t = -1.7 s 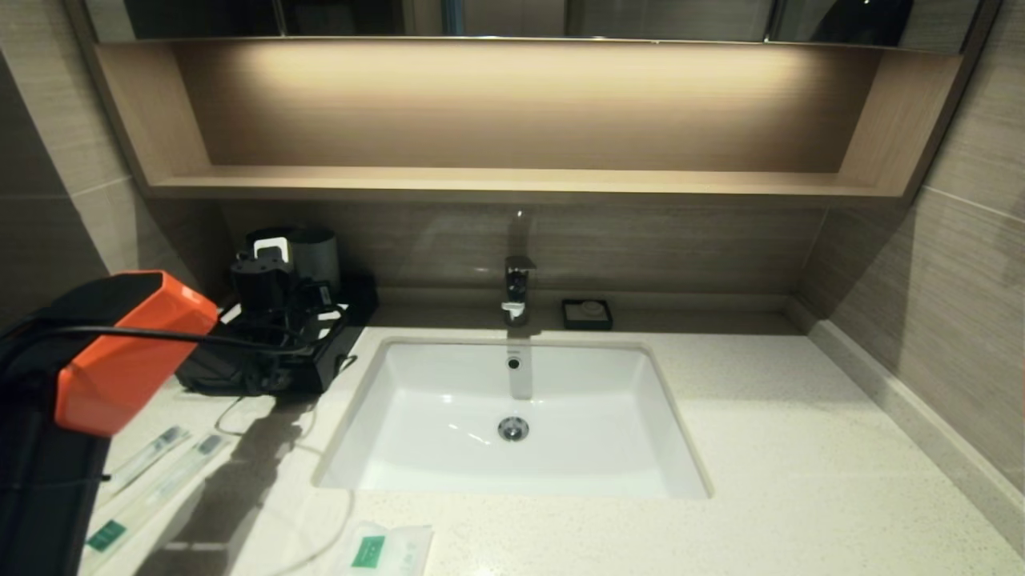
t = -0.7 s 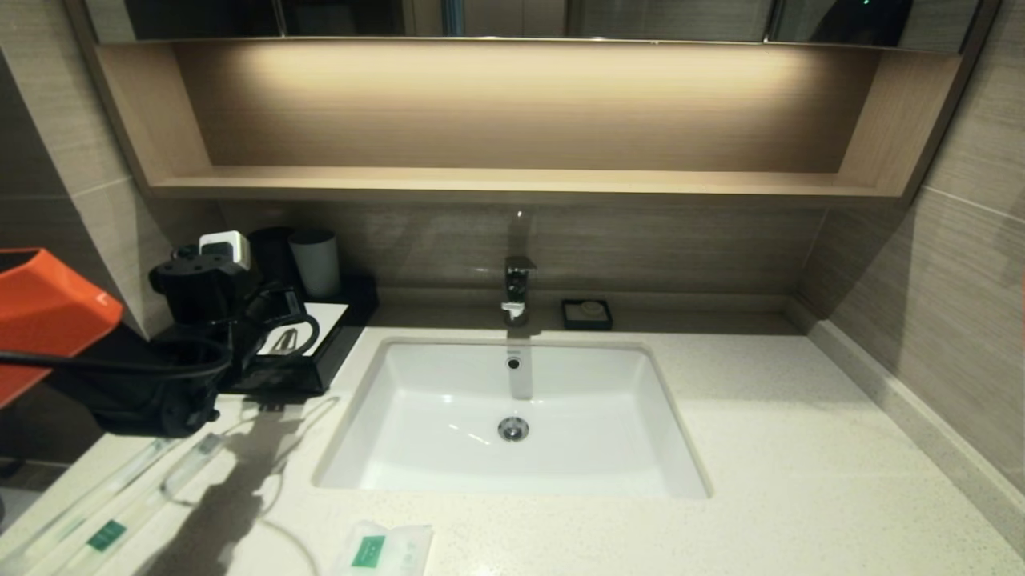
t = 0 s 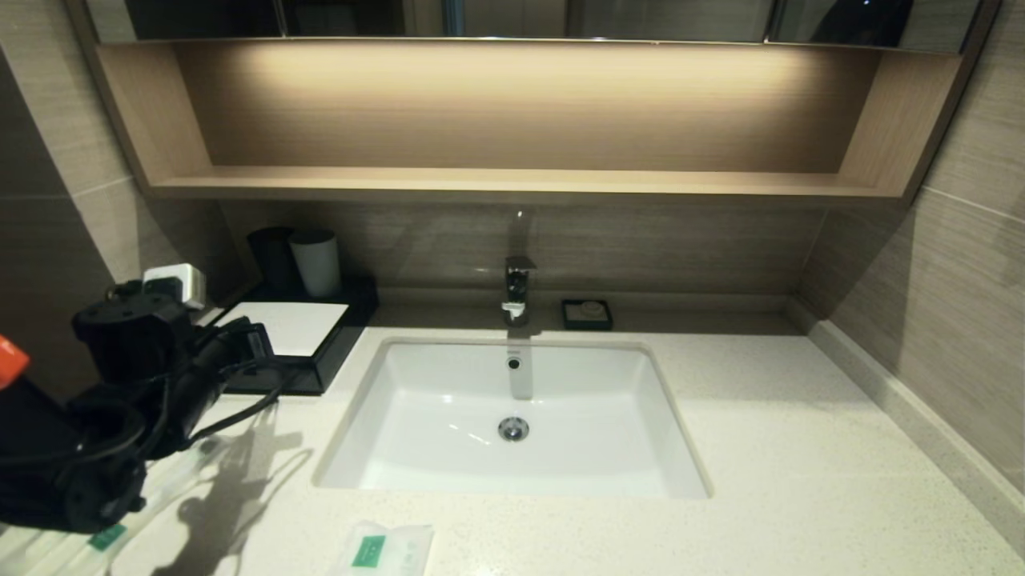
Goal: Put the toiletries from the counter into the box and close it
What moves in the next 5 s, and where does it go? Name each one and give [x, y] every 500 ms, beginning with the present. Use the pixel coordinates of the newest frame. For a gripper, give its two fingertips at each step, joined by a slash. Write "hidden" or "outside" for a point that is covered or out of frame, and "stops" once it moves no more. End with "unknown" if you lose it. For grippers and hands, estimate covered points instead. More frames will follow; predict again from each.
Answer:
robot's left gripper: [241, 323]/[243, 323] [199, 337]/[201, 337] [128, 353]/[131, 353] [75, 370]/[79, 369] [44, 410]/[47, 409] [24, 490]/[27, 489] [8, 540]/[12, 539] [1, 521]/[5, 521] [51, 460]/[55, 460] [130, 424]/[133, 424] [151, 393]/[154, 392]

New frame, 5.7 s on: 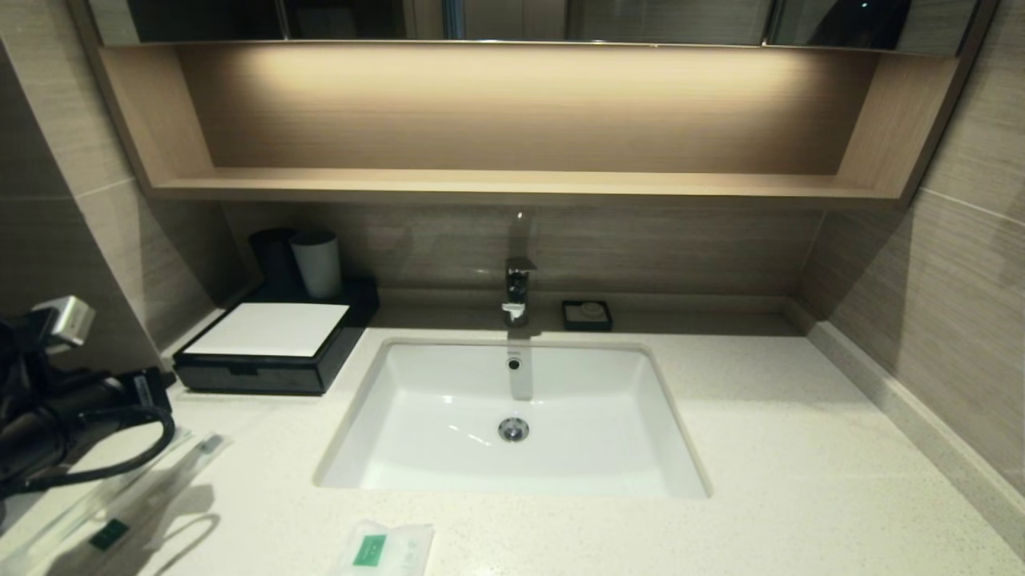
robot's left gripper: [170, 381]/[172, 381] [185, 373]/[187, 372] [205, 377]/[207, 376] [218, 378]/[220, 378] [225, 378]/[227, 378] [229, 378]/[231, 378] [233, 377]/[235, 377] stops

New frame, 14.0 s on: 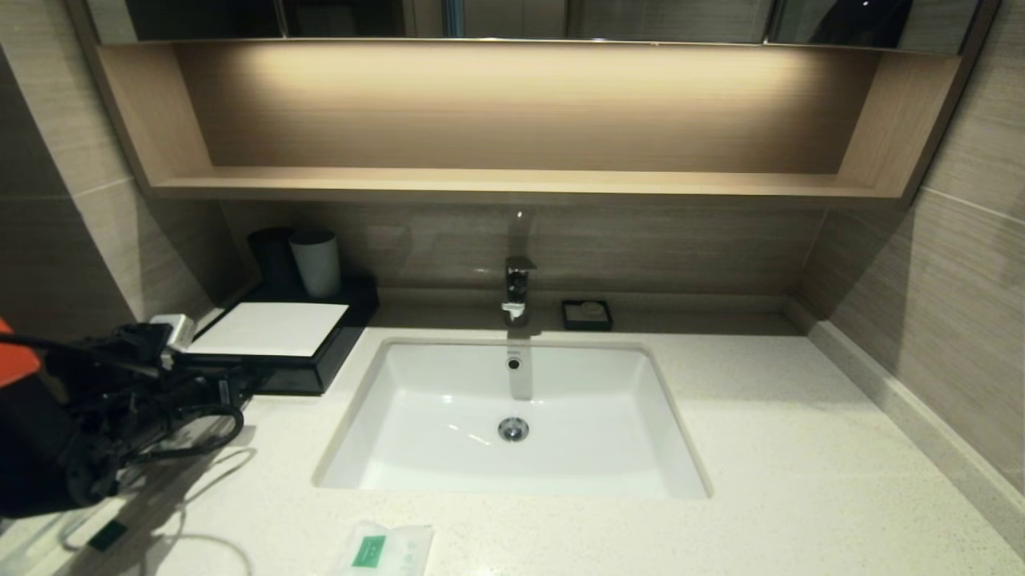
robot's left gripper: [239, 374]/[241, 374] [241, 374]/[243, 374] [242, 372]/[243, 372] [243, 372]/[244, 372] [244, 372]/[245, 372] [247, 371]/[248, 371] [248, 375]/[249, 375] [247, 379]/[249, 379] [245, 385]/[247, 385] [242, 392]/[244, 392] [239, 394]/[240, 394]

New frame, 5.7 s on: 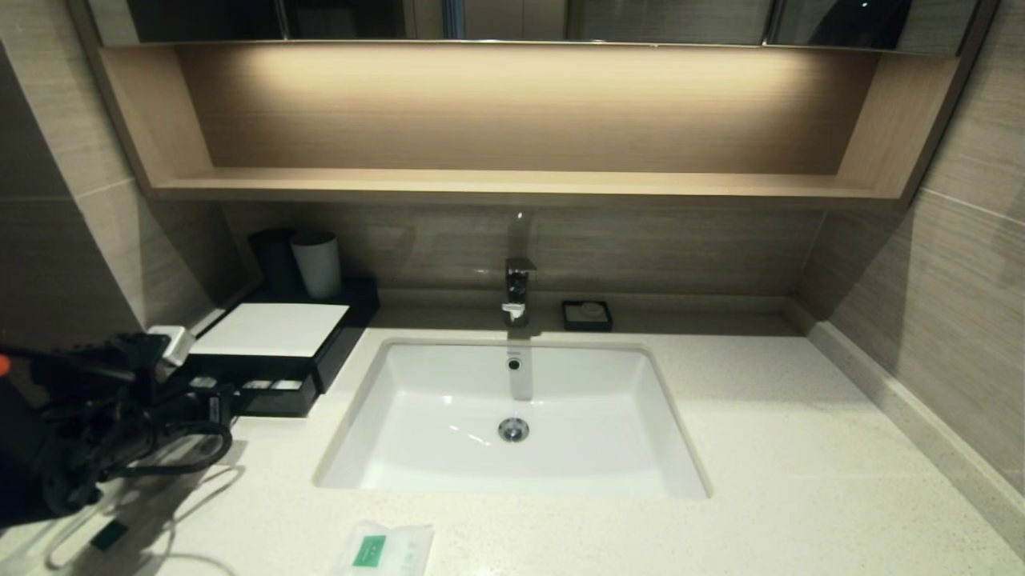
black box drawer: [253, 368] [249, 372] [244, 378] [240, 384] [236, 389] stops
robot's left gripper: [233, 399]/[235, 399] [228, 405]/[230, 405] [224, 410]/[226, 410] [218, 417]/[220, 417] [210, 417]/[212, 417] [205, 421]/[207, 421] [202, 423]/[204, 423] [194, 420]/[196, 420] [156, 413]/[158, 413] [94, 424]/[96, 424] [44, 455]/[47, 455]

